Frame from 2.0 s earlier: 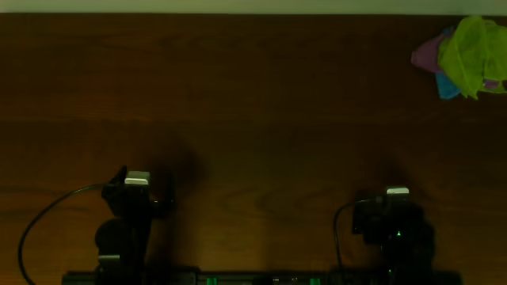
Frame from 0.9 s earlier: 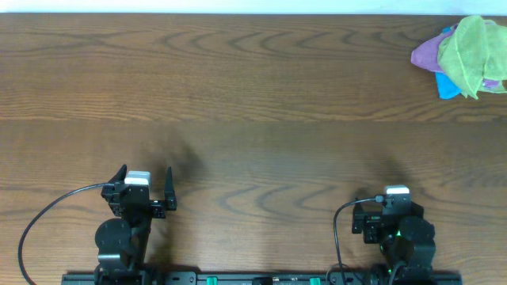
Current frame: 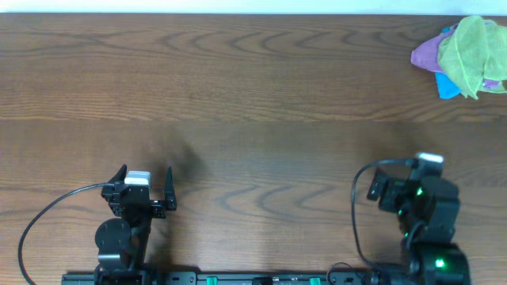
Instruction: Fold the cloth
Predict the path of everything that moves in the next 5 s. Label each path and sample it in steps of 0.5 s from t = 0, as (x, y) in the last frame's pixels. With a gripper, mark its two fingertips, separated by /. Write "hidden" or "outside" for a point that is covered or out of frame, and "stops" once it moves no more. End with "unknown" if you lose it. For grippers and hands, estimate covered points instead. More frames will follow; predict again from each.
robot's right gripper: (378, 169)/(422, 178) (413, 126)/(458, 142) (445, 97)/(486, 120) (463, 67)/(502, 88) (457, 59)/(494, 78) (470, 43)/(505, 65) (470, 34)/(503, 56) (436, 45)/(466, 65) (440, 45)/(468, 63) (447, 62)/(450, 64) (448, 64)/(448, 64)

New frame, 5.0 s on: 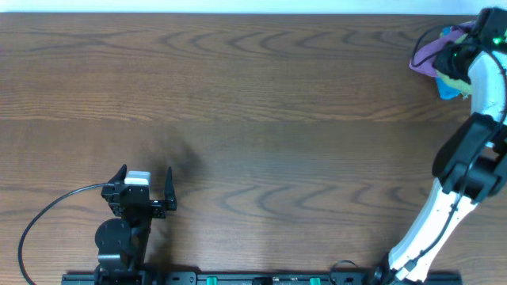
green cloth: (472, 61) (466, 64) (414, 75) (395, 85) (381, 133) (332, 129) (302, 114) (308, 104) (336, 71) (303, 97) (272, 119)
robot's right gripper: (448, 64)/(448, 64) (472, 41)/(472, 41) (412, 53)/(412, 53) (423, 77)/(423, 77) (400, 125)/(400, 125) (341, 113)/(341, 113) (310, 97)/(310, 97) (323, 86)/(323, 86) (333, 61)/(333, 61) (292, 87)/(292, 87) (214, 139)/(245, 119)

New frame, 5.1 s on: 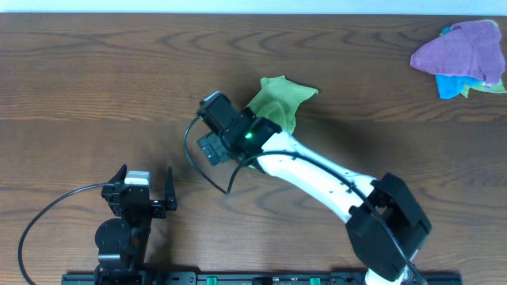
robot's left gripper: (126, 167)/(168, 168) (130, 167)/(170, 169) (148, 163)/(184, 164) (180, 135)/(208, 132) (195, 141)/(218, 128) (210, 150)/(234, 137) (213, 152)/(234, 133) (227, 162)/(254, 146) (242, 154)/(266, 139) (269, 164)/(288, 142) (268, 167)/(285, 140)
robot's right gripper: (207, 145)/(239, 124) (230, 118)/(267, 108) (295, 71)/(330, 81) (294, 70)/(321, 86) (295, 79)/(319, 97) (300, 80)/(316, 93) (307, 84)/(313, 88) (310, 87)/(310, 87) (307, 87)/(307, 87) stops

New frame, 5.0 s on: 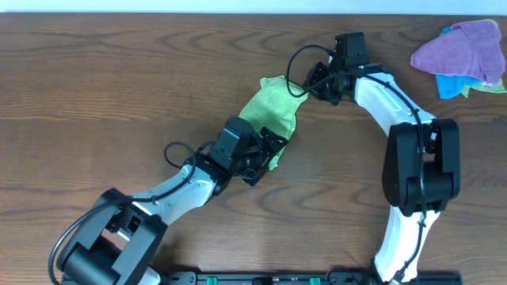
green cloth: (266, 123) (267, 123) (267, 121) (268, 120) (272, 122) (279, 126) (279, 139) (292, 164) (284, 177) (276, 172) (271, 164)
robot's left gripper: (269, 166)/(285, 140) (265, 164)/(277, 135) (270, 160)/(276, 138) (274, 150)/(274, 149) (264, 129)/(264, 129) (261, 132)/(261, 132) (244, 147)/(245, 146) (246, 154)/(246, 154) (242, 160)/(243, 160) (233, 152)/(234, 152) (229, 136)/(230, 136)
robot's right gripper: (305, 86)/(305, 86) (304, 86)/(304, 86) (303, 87)/(303, 87) (303, 87)/(303, 87) (306, 86)/(306, 86) (317, 99)/(317, 99) (333, 125)/(333, 125) (335, 159)/(335, 159) (332, 156)/(332, 156) (323, 136)/(323, 136) (296, 116)/(296, 116)

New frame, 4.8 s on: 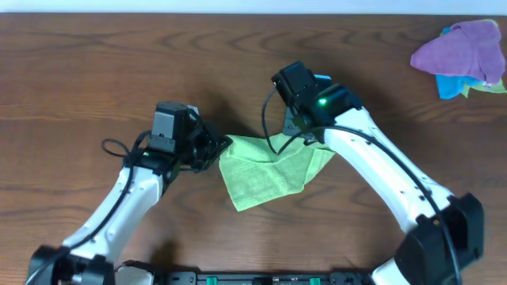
green cloth: (273, 166) (268, 160) (264, 154) (259, 148) (258, 146) (258, 146) (258, 146) (258, 146) (259, 147) (261, 147) (264, 148)
robot's left gripper: (229, 141)/(230, 140) (217, 129)/(218, 128) (208, 121)/(208, 121) (188, 125)/(206, 101) (194, 172)/(215, 145) (201, 191)/(221, 160) (217, 198)/(232, 167) (222, 201)/(238, 172) (221, 201)/(238, 171) (221, 202)/(237, 173) (218, 204)/(236, 175)
robot's right gripper: (305, 123)/(305, 123) (291, 110)/(291, 110) (290, 74)/(305, 76) (286, 90)/(324, 93) (304, 119)/(344, 128) (300, 130)/(337, 139) (297, 136)/(333, 144) (300, 143)/(330, 148) (313, 150)/(325, 152) (323, 156)/(336, 157) (327, 170)/(342, 171)

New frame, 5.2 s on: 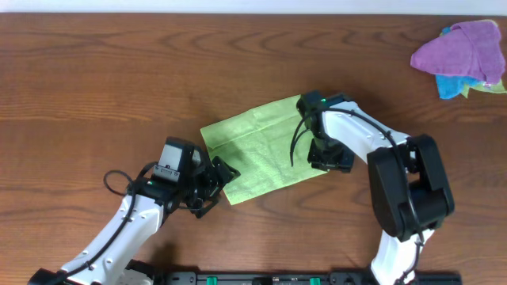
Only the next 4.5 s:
robot's left gripper: (218, 199)/(238, 174) (217, 197)/(241, 177) (217, 197)/(241, 177) (217, 196)/(241, 177) (220, 199)/(245, 182) (222, 197)/(245, 176) (226, 199)/(249, 176) (238, 187)/(251, 173) (243, 186)/(244, 185) (226, 179)/(226, 178)
robot's right gripper: (326, 169)/(343, 171) (316, 146)/(342, 153) (328, 169)/(349, 180) (321, 154)/(341, 168) (319, 150)/(338, 165) (319, 146)/(337, 161) (316, 146)/(332, 161) (313, 145)/(329, 159) (313, 147)/(316, 150) (311, 152)/(311, 152)

